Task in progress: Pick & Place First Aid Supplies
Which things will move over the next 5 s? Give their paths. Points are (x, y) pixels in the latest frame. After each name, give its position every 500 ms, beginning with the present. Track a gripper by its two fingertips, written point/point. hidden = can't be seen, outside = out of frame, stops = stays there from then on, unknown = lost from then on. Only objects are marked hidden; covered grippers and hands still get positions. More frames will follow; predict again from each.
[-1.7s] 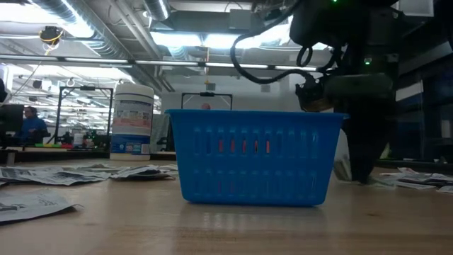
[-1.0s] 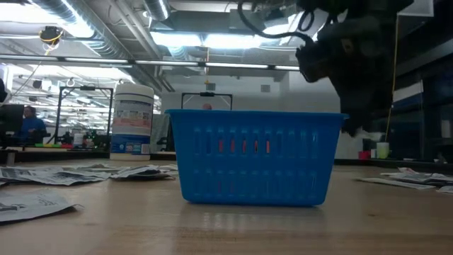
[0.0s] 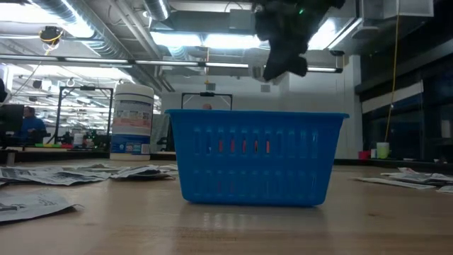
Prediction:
white gauze packet: (264, 74) (246, 107) hidden hidden hidden hidden hidden hidden hidden hidden hidden
robot's right gripper: (263, 87)/(263, 87) (243, 115)/(243, 115) (241, 139)/(241, 139) (240, 136)/(244, 139) (247, 107)/(255, 115) (286, 67)/(294, 82) (405, 102)/(416, 110) outside outside outside outside

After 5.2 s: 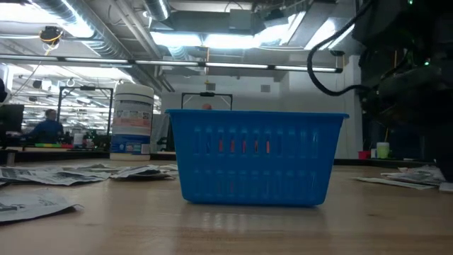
printed white packet: (431, 175) (424, 152) (354, 101) (287, 75) hidden hidden hidden hidden hidden hidden hidden
robot's right gripper: outside (430, 164)/(440, 172) (343, 103)/(351, 115) (276, 74)/(281, 86) (244, 88)/(244, 96) (255, 138)/(253, 141) (249, 122)/(252, 132) (258, 97)/(270, 116) (316, 87)/(328, 107) (373, 141)/(382, 149) (363, 180)/(368, 180)

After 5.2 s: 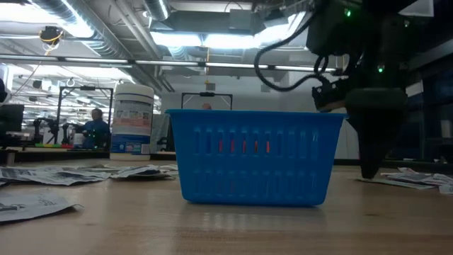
flat wrapped bandage: (396, 182) (396, 182) (389, 180) (355, 154) (294, 107) (253, 91) hidden hidden hidden hidden hidden
robot's right gripper: (365, 191)/(369, 189) (367, 197)/(371, 195) (367, 193)/(369, 193) (331, 156)/(331, 156) (274, 105)/(274, 106) (244, 91)/(244, 91) (236, 126)/(236, 126) (233, 133)/(235, 133) (231, 130)/(236, 132) (236, 105)/(244, 113) (254, 83)/(262, 97)

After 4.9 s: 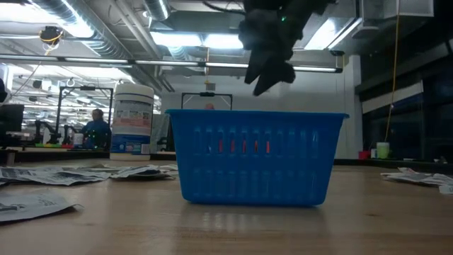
flat wrapped bandage: (439, 177) (439, 177) (439, 177) (439, 177) (439, 177) (439, 177) (439, 177) (440, 177) (441, 177) (438, 163) (409, 124)
robot's right gripper: (249, 85)/(257, 97) (311, 77)/(320, 92) (422, 104)/(424, 114) outside outside/(443, 176) outside/(444, 177) outside/(442, 181) outside outside outside (426, 128)/(426, 128)

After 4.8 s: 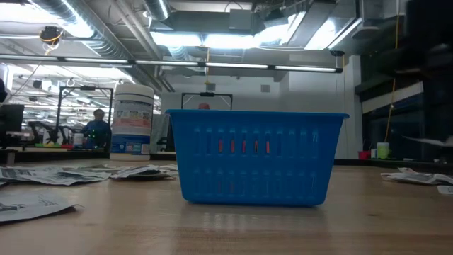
flat wrapped bandage: (435, 142) (367, 103) (293, 93) (256, 96) hidden hidden hidden hidden hidden hidden hidden
robot's right gripper: outside (363, 102)/(363, 102) (292, 93)/(292, 93) (257, 108)/(257, 108) (245, 132)/(243, 132) (247, 135)/(241, 131) (261, 119)/(256, 119) (338, 98)/(337, 109) outside outside outside

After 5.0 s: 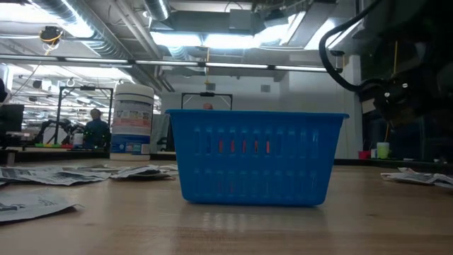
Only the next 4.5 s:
white wipe packet: (447, 185) (447, 180) (398, 134) (338, 77) (278, 21) (262, 47) (256, 94) hidden hidden hidden
robot's right gripper: outside outside (418, 103)/(418, 103) outside outside (260, 91)/(260, 91) (259, 108)/(259, 108) (256, 123)/(253, 124) (274, 115)/(268, 120) (321, 107)/(319, 115)

